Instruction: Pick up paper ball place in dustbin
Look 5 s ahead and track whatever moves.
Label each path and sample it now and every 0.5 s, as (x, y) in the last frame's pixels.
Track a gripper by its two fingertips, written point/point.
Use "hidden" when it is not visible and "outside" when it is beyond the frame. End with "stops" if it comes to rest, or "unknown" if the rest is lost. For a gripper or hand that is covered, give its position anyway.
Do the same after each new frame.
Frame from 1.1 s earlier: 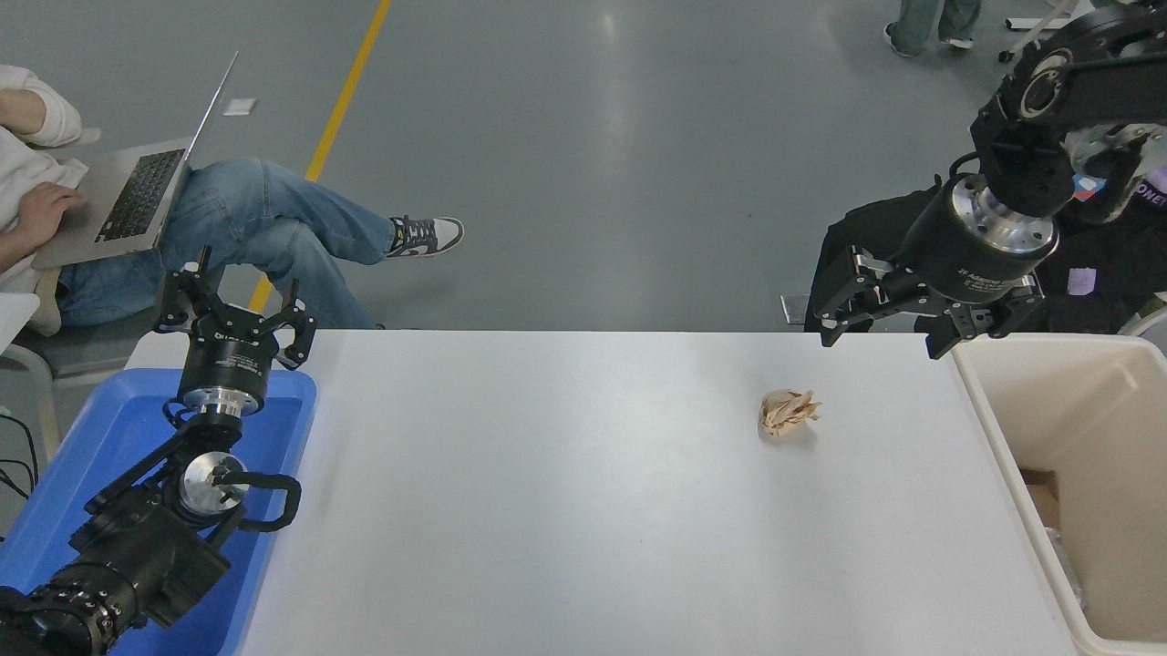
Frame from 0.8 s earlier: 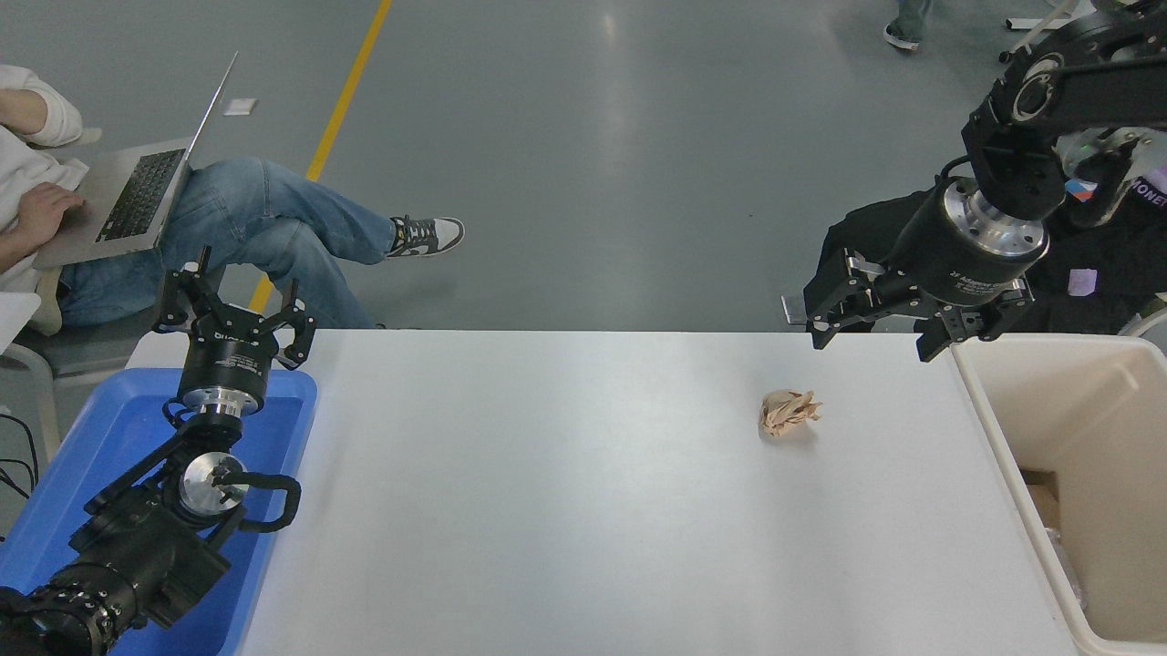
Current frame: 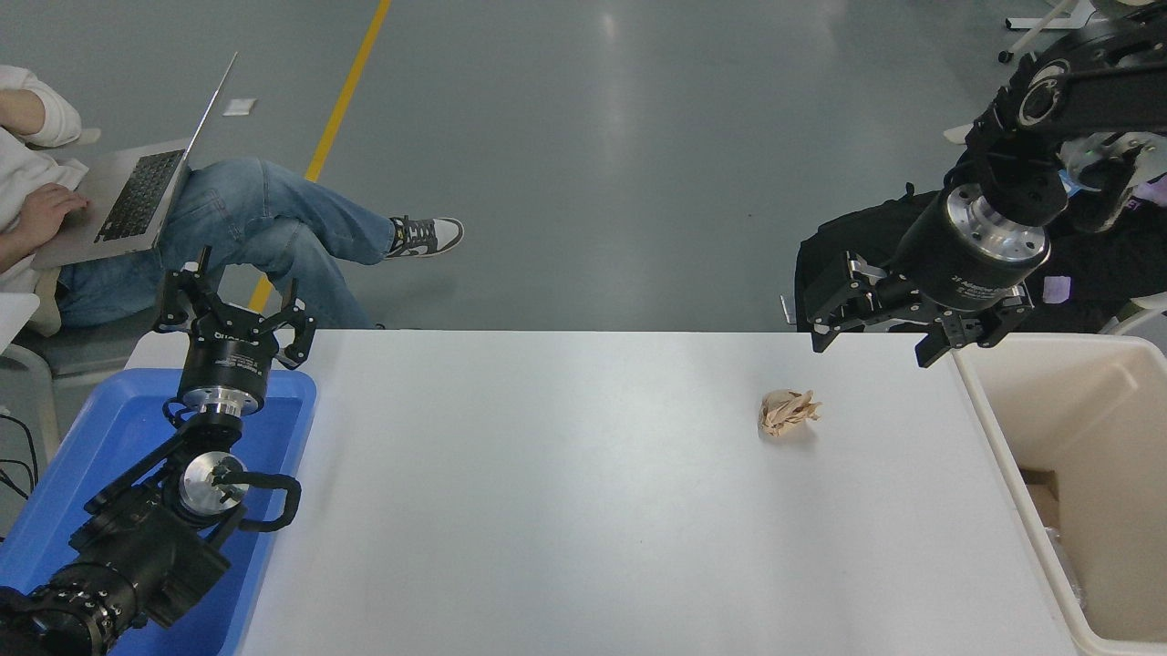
crumpled brown paper ball: (788, 414) (788, 414) (788, 414) (788, 414) (788, 414) (788, 414) (788, 414) (786, 414) (783, 418) (779, 424) (734, 425)
robot's right gripper: (821, 340)/(917, 354) (816, 341)/(910, 359) (797, 354)/(887, 373) (797, 392)/(874, 401) (758, 379)/(826, 393) (774, 369)/(834, 393) (788, 386)/(850, 412) (783, 387)/(842, 418) (788, 397)/(815, 414) (788, 414)/(788, 414) (748, 411)/(748, 411)

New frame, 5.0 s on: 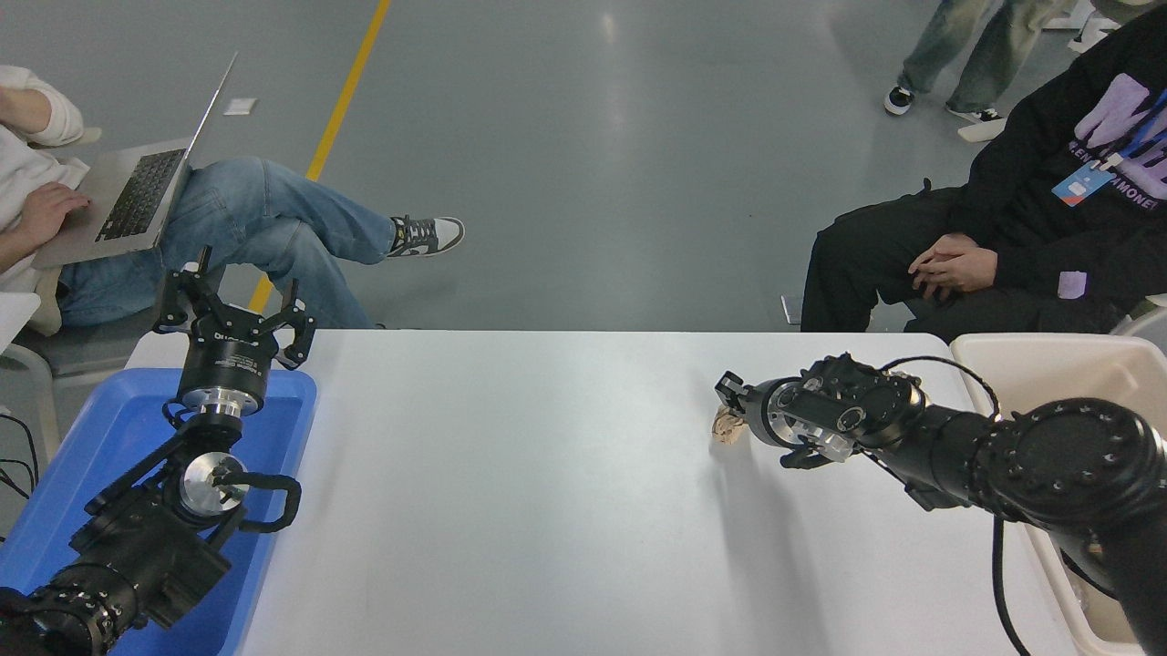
crumpled brown paper ball: (733, 425) (776, 426) (864, 417) (905, 350) (969, 311) (1155, 349) hidden hidden hidden hidden hidden
robot's right gripper: (747, 411)/(747, 411) (783, 409)/(783, 409) (870, 393)/(870, 393) (906, 325)/(906, 325) (977, 286)/(977, 286) outside outside outside outside outside (1130, 362)/outside

